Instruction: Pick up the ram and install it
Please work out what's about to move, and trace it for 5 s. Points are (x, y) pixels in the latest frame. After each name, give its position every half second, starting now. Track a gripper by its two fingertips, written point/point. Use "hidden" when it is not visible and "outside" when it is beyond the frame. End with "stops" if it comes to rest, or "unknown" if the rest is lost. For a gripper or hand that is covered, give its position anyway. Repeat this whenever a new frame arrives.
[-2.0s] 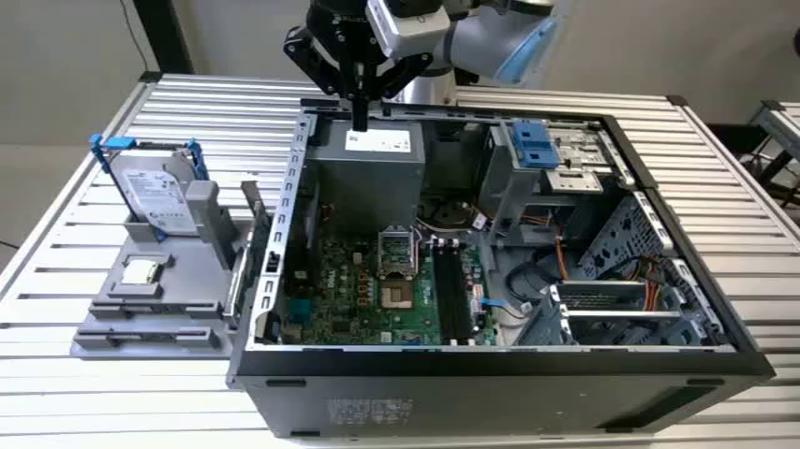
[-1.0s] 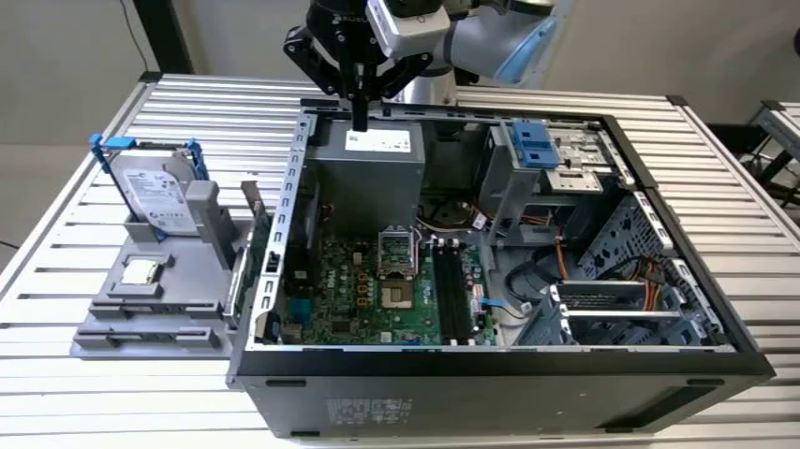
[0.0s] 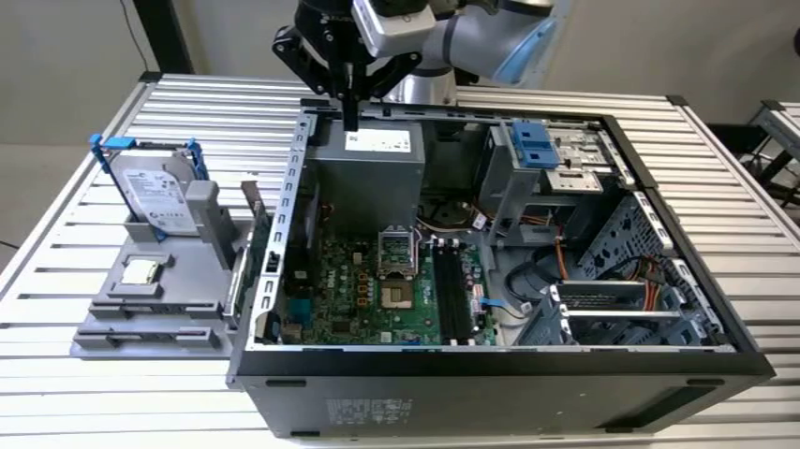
gripper: (351, 126)/(351, 126) (342, 126)/(342, 126) (331, 126)/(331, 126) (324, 126)/(324, 126) (321, 125)/(321, 125) (317, 125)/(317, 125) (314, 125)/(314, 125) (310, 125)/(310, 125) (307, 125)/(307, 125) stops

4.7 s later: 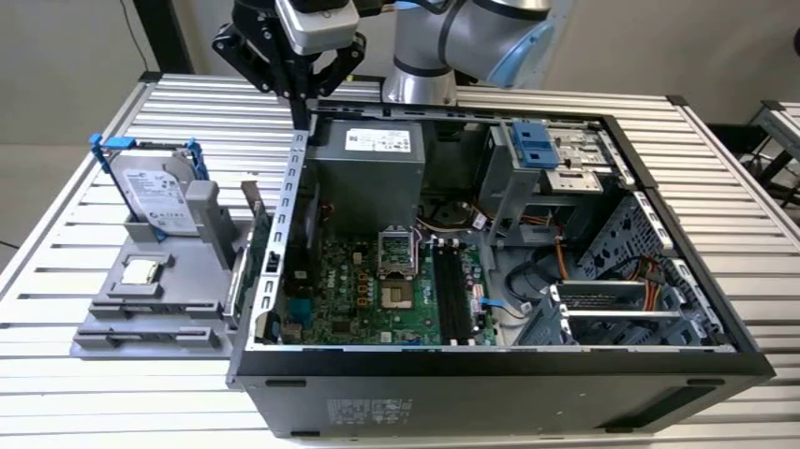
gripper: (303, 125)/(303, 125) (300, 125)/(300, 125) (295, 125)/(295, 125) (292, 125)/(292, 125) (289, 125)/(289, 125) (287, 125)/(287, 125) (284, 125)/(284, 125) (284, 125)/(284, 125) (284, 125)/(284, 125) (280, 125)/(280, 125) (273, 124)/(273, 124)

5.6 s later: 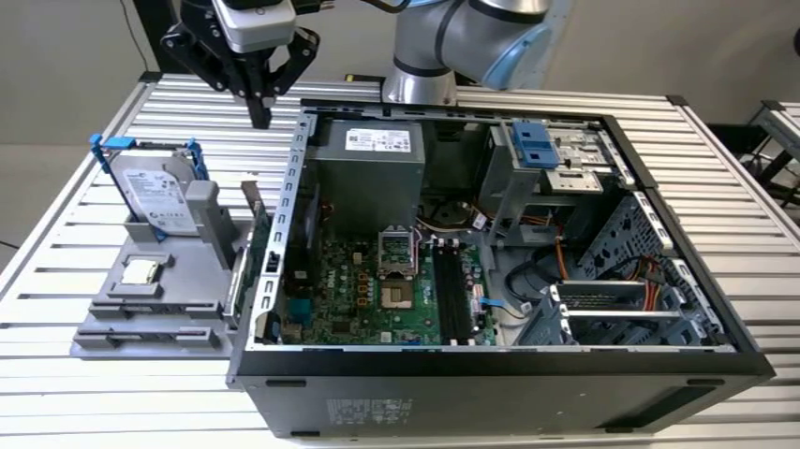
gripper: (264, 124)/(264, 124) (256, 124)/(256, 124) (248, 124)/(248, 124) (241, 124)/(241, 124) (233, 123)/(233, 123) (222, 123)/(222, 123) (213, 123)/(213, 123) (205, 123)/(205, 123) (195, 123)/(195, 123) (186, 122)/(186, 122) (176, 122)/(176, 122)

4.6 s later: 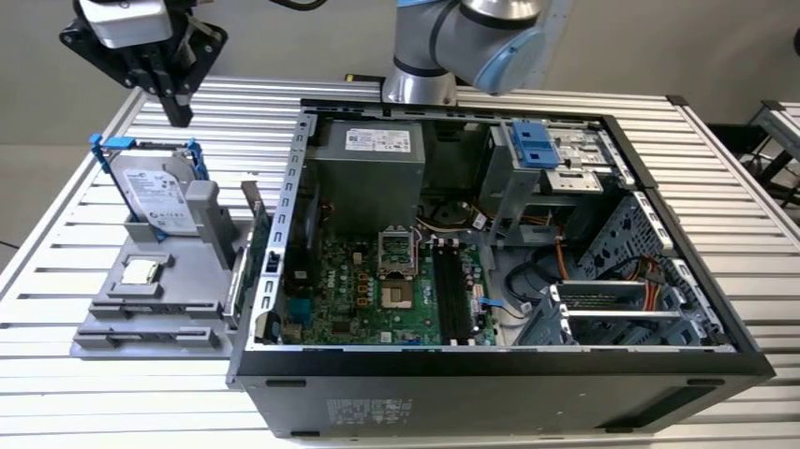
gripper: (184, 122)/(184, 122) (175, 122)/(175, 122) (165, 122)/(165, 122) (155, 122)/(155, 122) (145, 121)/(145, 121) (140, 121)/(140, 121) (140, 121)/(140, 121) (140, 121)/(140, 121) (138, 122)/(138, 122) (135, 125)/(135, 125) (131, 130)/(131, 130)

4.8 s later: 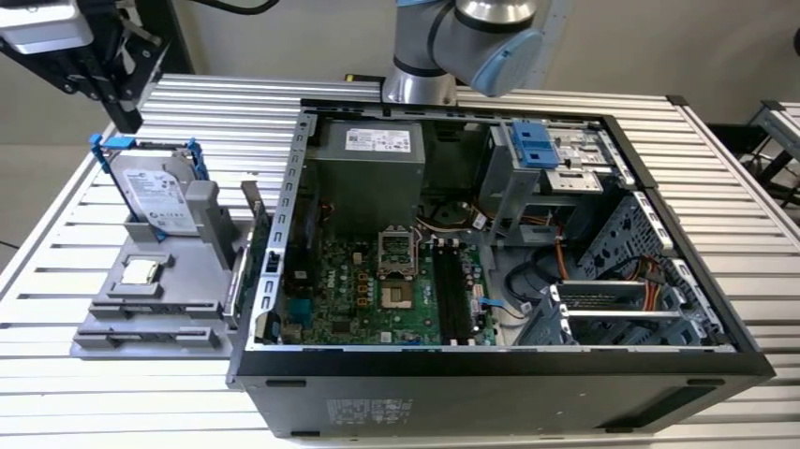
gripper: (133, 128)/(133, 128) (129, 134)/(129, 134) (125, 137)/(125, 137) (120, 141)/(120, 141) (114, 144)/(114, 144) (108, 146)/(108, 146) (102, 149)/(102, 149) (97, 152)/(97, 152) (91, 154)/(91, 154) (85, 157)/(85, 157) (79, 160)/(79, 160)

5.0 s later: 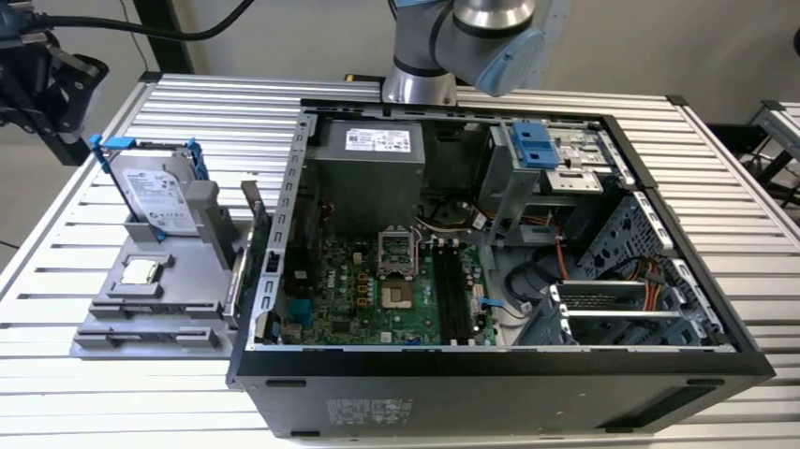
gripper: (79, 160)/(79, 160) (73, 163)/(73, 163) (68, 166)/(68, 166) (63, 169)/(63, 169) (60, 172)/(60, 172) (59, 173)/(59, 173) (59, 173)/(59, 173) (55, 178)/(55, 178) (49, 188)/(49, 188) (48, 197)/(48, 197) (54, 203)/(54, 203)

